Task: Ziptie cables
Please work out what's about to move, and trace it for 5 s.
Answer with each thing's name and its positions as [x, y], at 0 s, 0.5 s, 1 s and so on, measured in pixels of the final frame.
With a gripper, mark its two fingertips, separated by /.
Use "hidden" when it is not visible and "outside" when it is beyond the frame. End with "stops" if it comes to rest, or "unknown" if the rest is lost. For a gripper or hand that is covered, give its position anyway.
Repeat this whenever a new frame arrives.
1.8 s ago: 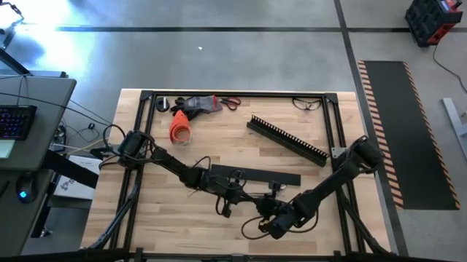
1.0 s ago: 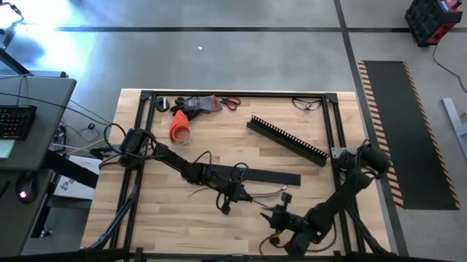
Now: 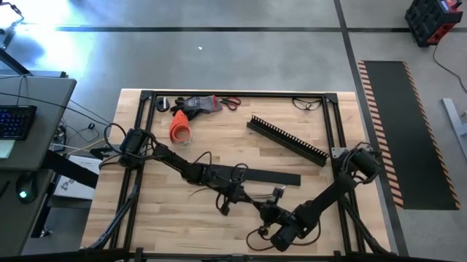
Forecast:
robot's right gripper: [253, 203]/[253, 203] [265, 222]/[265, 222] [256, 214]/[259, 208] [250, 204]/[252, 200] [253, 206]/[253, 206] [257, 216]/[257, 216] [267, 217]/[268, 211] [253, 205]/[256, 197] [253, 200]/[253, 199] stops

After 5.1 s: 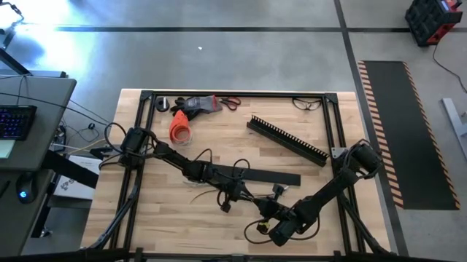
black zip tie: [254, 201] [254, 201] [254, 201] [254, 201] [252, 201] [252, 200] [255, 202] [260, 205] [262, 205] stops
robot's left gripper: [253, 198]/[252, 200] [253, 198]/[252, 200] [253, 198]/[253, 198] [253, 196]/[253, 197] [254, 199]/[252, 203] [254, 196]/[251, 203] [254, 198]/[253, 199] [253, 200]/[253, 200] [261, 202]/[261, 202] stops
robot's right gripper: [253, 200]/[253, 200] [253, 200]/[253, 200] [254, 201]/[254, 201] [262, 215]/[262, 215] [259, 210]/[259, 210] [259, 208]/[259, 208] [261, 206]/[261, 206] [272, 215]/[275, 211] [264, 225]/[266, 212] [265, 210]/[269, 202] [262, 208]/[263, 204]

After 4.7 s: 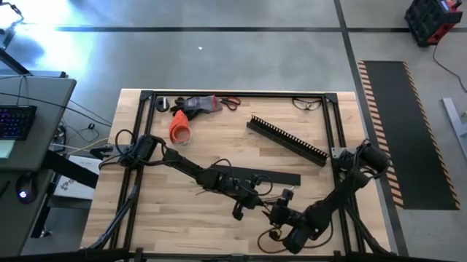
multicolored cable bundle: [244, 196] [244, 198] [244, 201] [243, 201] [242, 202] [242, 202] [242, 202] [242, 203] [241, 205] [240, 203] [240, 200]
black zip tie: [265, 206] [264, 209] [263, 211] [263, 212] [263, 214] [262, 215] [262, 214] [263, 214] [262, 219] [264, 214] [265, 205]
robot's left gripper: [264, 204]/[264, 204] [264, 204]/[264, 204] [267, 204]/[264, 210] [267, 208]/[264, 213] [267, 209]/[264, 213] [266, 212]/[264, 216] [267, 213]/[264, 215] [265, 214]/[265, 214] [264, 212]/[264, 212] [251, 194]/[251, 194] [237, 195]/[237, 195]
robot's right gripper: [263, 211]/[265, 204] [262, 205]/[262, 205] [267, 208]/[267, 207] [267, 209]/[267, 209] [267, 210]/[267, 210] [265, 213]/[265, 213] [265, 213]/[265, 213] [265, 213]/[265, 213] [269, 224]/[269, 224] [259, 201]/[259, 201] [259, 194]/[259, 194]

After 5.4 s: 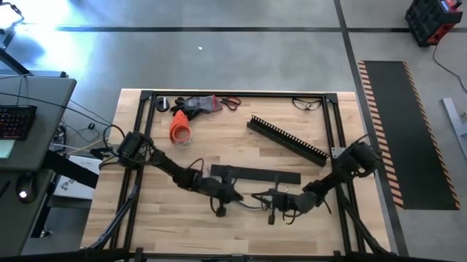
multicolored cable bundle: [242, 202] [242, 203] [242, 203] [242, 204] [243, 204] [244, 205] [249, 200] [252, 194] [252, 190] [252, 185] [252, 184]
black zip tie: [263, 206] [262, 211] [262, 213] [258, 214] [252, 213] [251, 213] [254, 207] [255, 199] [255, 194] [255, 189] [256, 188]
robot's left gripper: [243, 199]/[243, 199] [260, 197]/[258, 204] [266, 208]/[264, 211] [263, 203]/[263, 203] [256, 205]/[256, 205] [253, 202]/[253, 202] [251, 201]/[251, 201] [254, 189]/[254, 189] [252, 176]/[252, 176] [254, 180]/[254, 180] [253, 182]/[253, 182]
robot's right gripper: [251, 195]/[251, 195] [247, 205]/[247, 205] [252, 210]/[252, 210] [257, 207]/[257, 206] [260, 220]/[261, 210] [258, 212]/[257, 209] [264, 198]/[264, 198] [274, 194]/[273, 185] [263, 198]/[266, 186] [247, 191]/[253, 181] [253, 188]/[256, 184]

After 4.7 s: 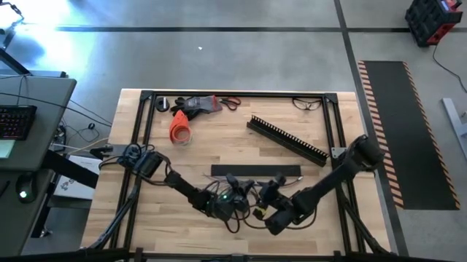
multicolored cable bundle: [252, 183] [251, 185] [251, 186] [249, 189] [247, 191] [247, 191] [245, 193] stops
black zip tie: [255, 187] [256, 189] [257, 190] [258, 192] [259, 195] [260, 196] [263, 203] [271, 209] [279, 212] [278, 214] [274, 211]
robot's left gripper: [254, 182]/[254, 182] [253, 183]/[253, 183] [256, 188]/[256, 189] [258, 193]/[256, 199] [259, 192]/[258, 196] [258, 195]/[258, 195] stops
robot's right gripper: [251, 190]/[256, 182] [255, 188]/[255, 188] [259, 191]/[259, 191] [259, 194]/[259, 194] [258, 195]/[258, 195] [258, 196]/[258, 196] [268, 211]/[268, 211] [285, 227]/[285, 227] [299, 234]/[299, 234] [290, 245]/[291, 236] [273, 230]/[275, 217]

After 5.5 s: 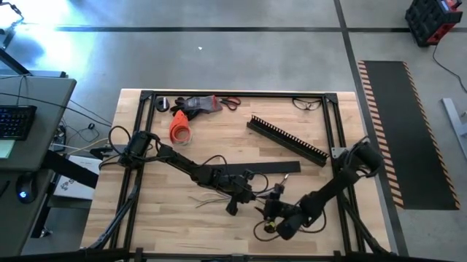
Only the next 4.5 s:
black zip tie: [269, 209] [270, 210] [272, 214] [268, 221] [260, 228] stops
black slotted cable duct: [287, 140] [287, 140] [287, 140] [287, 140] [287, 140] [287, 140] [279, 142] [267, 142] [258, 159] [253, 162]
robot's left gripper: [256, 198]/[256, 198] [256, 198]/[256, 199] [254, 198]/[254, 198] [256, 201]/[255, 203] [256, 179]/[255, 185] [233, 179]/[233, 184] [229, 180]/[229, 184] [229, 178]/[229, 182] [220, 178]/[221, 183] [216, 178]/[217, 182]
robot's right gripper: [255, 206]/[257, 197] [258, 204]/[258, 204] [271, 215]/[271, 215] [281, 221]/[282, 214] [271, 168]/[274, 157] [273, 137]/[277, 128] [271, 145]/[271, 145] [256, 145]/[256, 145] [241, 165]/[241, 165] [242, 169]/[242, 169]

